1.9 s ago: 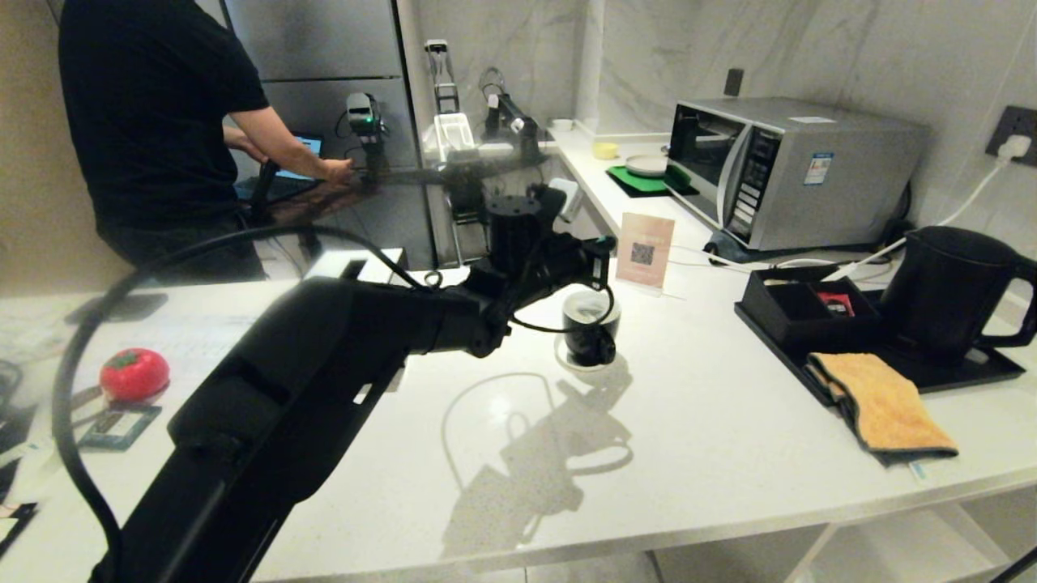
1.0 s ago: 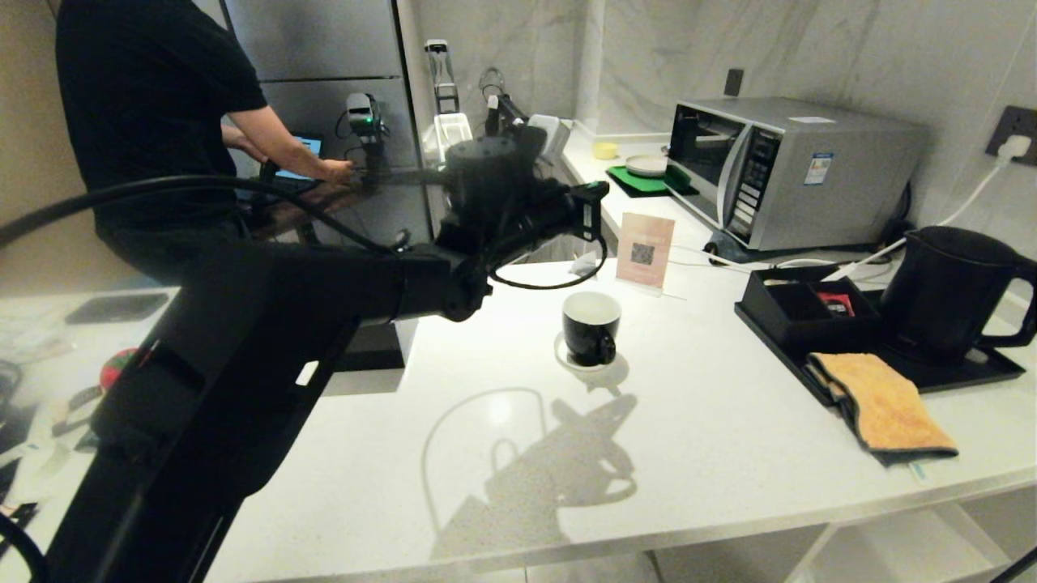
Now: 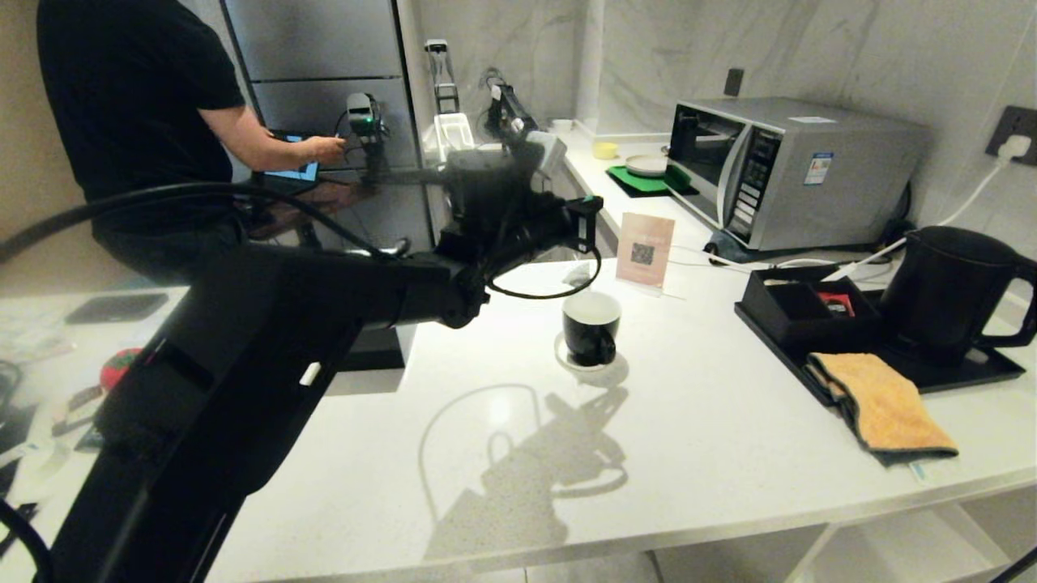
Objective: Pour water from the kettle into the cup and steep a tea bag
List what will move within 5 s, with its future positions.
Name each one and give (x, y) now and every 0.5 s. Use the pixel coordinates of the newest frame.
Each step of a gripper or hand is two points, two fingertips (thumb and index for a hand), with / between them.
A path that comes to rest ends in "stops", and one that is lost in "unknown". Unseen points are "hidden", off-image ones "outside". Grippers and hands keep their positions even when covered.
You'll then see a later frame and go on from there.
tea bag: (578, 275) (579, 290) (580, 306) (583, 316) (581, 304) (564, 273) (546, 245) (530, 235) (514, 230) (463, 232) (412, 234)
hand on the right: (342, 139)/(348, 147) (307, 121)/(314, 128) (272, 103)/(280, 108) (288, 95)/(298, 107) (309, 117)/(314, 132) (324, 132)/(326, 146) (334, 134)/(335, 147) (339, 138)/(341, 151) stops
hand on the left: (272, 133)/(284, 138) (262, 114)/(274, 115) (252, 95)/(265, 92) outside (224, 130)/(233, 134) (236, 130)/(246, 137) (251, 128)/(262, 136) (256, 130)/(267, 138) (258, 130)/(269, 138) (247, 127)/(259, 135) (237, 125)/(250, 133)
robot's left gripper: (598, 200)/(600, 201) (600, 215)/(601, 215) (600, 232)/(602, 232) (602, 247)/(603, 247) (601, 235)/(602, 235) (588, 196)/(590, 196) (567, 165)/(569, 165) (550, 150)/(551, 150) (528, 142)/(530, 142) (492, 150)/(493, 151) (434, 142)/(436, 142)

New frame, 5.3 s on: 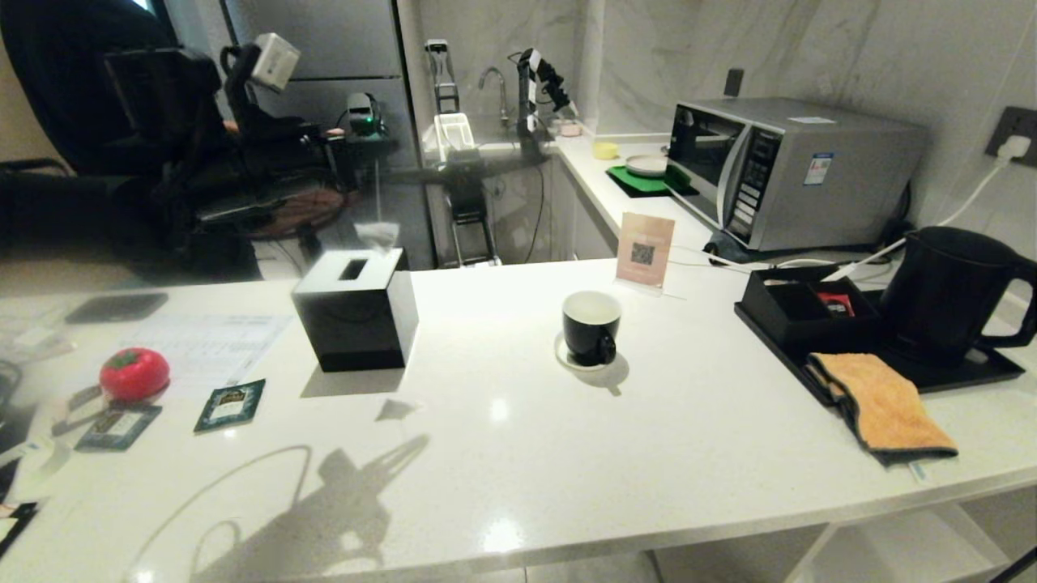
tea bag: (378, 235) (367, 240) (358, 244) (353, 251) (352, 262) (352, 273) (352, 280) hidden hidden hidden hidden
hand on the right: (340, 131)/(345, 142) (325, 119)/(331, 131) (310, 105)/(316, 119) (295, 107)/(302, 121) (283, 129)/(289, 140) (271, 150)/(277, 160) (269, 167)/(275, 177) (245, 184)/(253, 195) (211, 189)/(221, 198) (218, 180)/(228, 180) (248, 165)/(258, 152)
robot's left gripper: (398, 145)/(399, 145) (375, 155)/(375, 155) (368, 158)/(369, 158) (355, 159)/(356, 160) (347, 184)/(348, 184) (354, 199)/(355, 199) (357, 208)/(358, 208) (360, 222)/(361, 222) (358, 226)/(365, 227) (349, 226)/(371, 231) (349, 226)/(377, 240)

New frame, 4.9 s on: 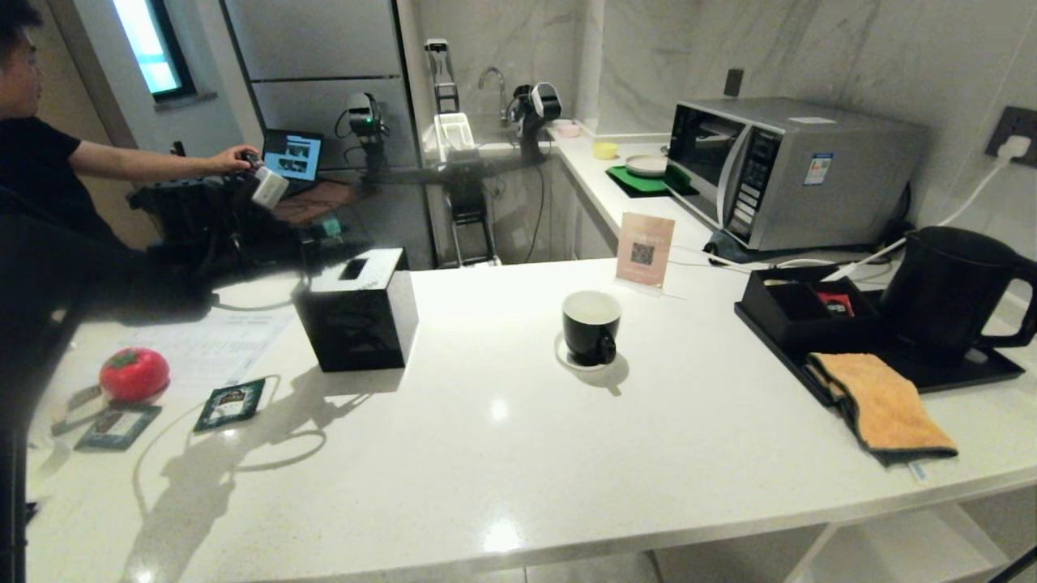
hand on the right: (248, 165)/(258, 152) (243, 164)/(253, 152) (212, 157)/(223, 144) (178, 217)/(190, 223) (182, 247)/(194, 257) (195, 266)/(208, 276) (196, 267)/(209, 277) (193, 270)/(206, 280) (189, 270)/(202, 280) (185, 270)/(198, 279) (123, 213)/(121, 208)
robot's left gripper: (348, 228)/(376, 240) (353, 208)/(384, 227) (351, 215)/(383, 233) (345, 238)/(379, 243) (339, 237)/(370, 217) (338, 234)/(361, 190) (348, 236)/(362, 176) (350, 230)/(355, 161) (345, 239)/(351, 169) (343, 233)/(360, 169) (332, 212)/(364, 179)

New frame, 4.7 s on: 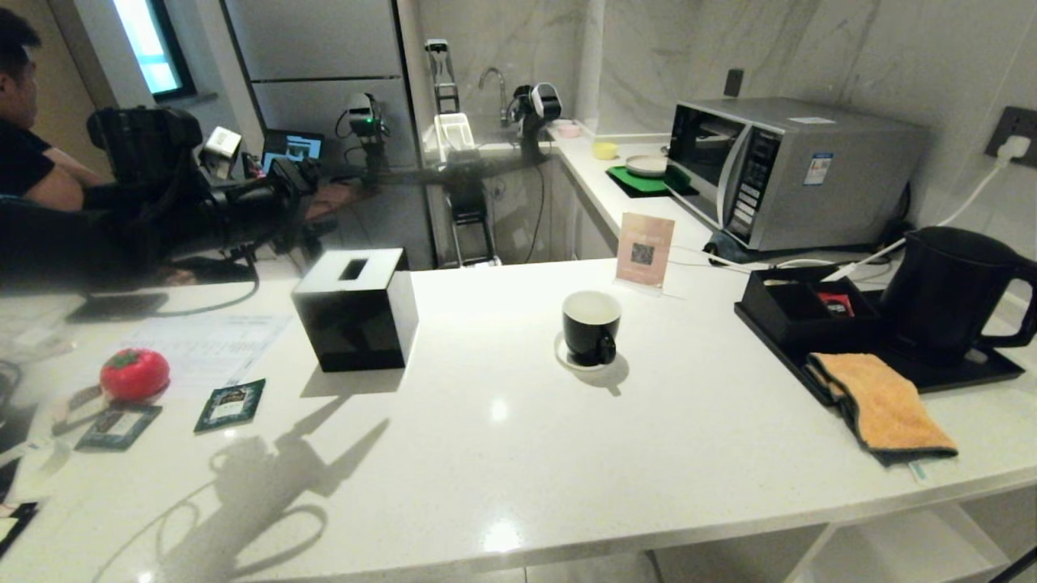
hand on the right: (183, 270)/(196, 279) (76, 170)/(63, 156) (57, 168)/(42, 159) outside (83, 218)/(95, 228) (127, 234)/(138, 245) (179, 249)/(192, 257) (196, 262)/(206, 273) stops
robot's left gripper: (338, 226)/(364, 172) (332, 218)/(358, 205) (339, 216)/(341, 215) (326, 220)/(328, 219) (294, 227)/(296, 227) (231, 245)/(232, 245) (170, 378)/(172, 379) (118, 524)/(122, 525) (65, 581)/(68, 581) outside outside

